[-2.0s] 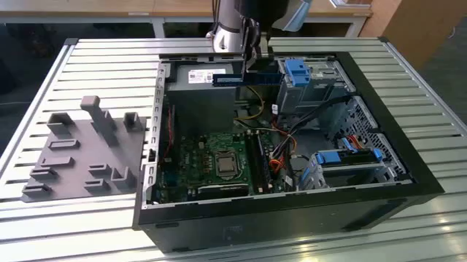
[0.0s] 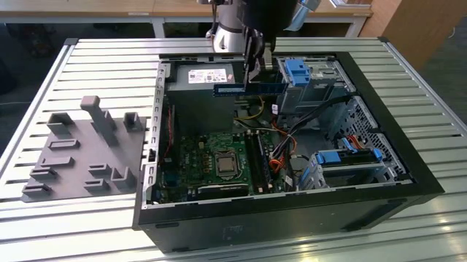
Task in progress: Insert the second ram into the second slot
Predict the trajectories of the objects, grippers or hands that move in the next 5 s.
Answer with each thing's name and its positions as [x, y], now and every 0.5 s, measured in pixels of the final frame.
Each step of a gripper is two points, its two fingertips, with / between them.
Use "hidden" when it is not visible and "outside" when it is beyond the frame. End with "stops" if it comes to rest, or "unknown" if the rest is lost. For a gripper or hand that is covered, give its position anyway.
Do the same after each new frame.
blue RAM stick: [249, 89] [250, 92] [251, 94] [252, 98] [253, 100] stops
black robot gripper: [247, 86]/[247, 83] [248, 89]/[248, 86] [249, 91]/[249, 88] [250, 94]/[250, 91] [251, 97]/[251, 94] stops

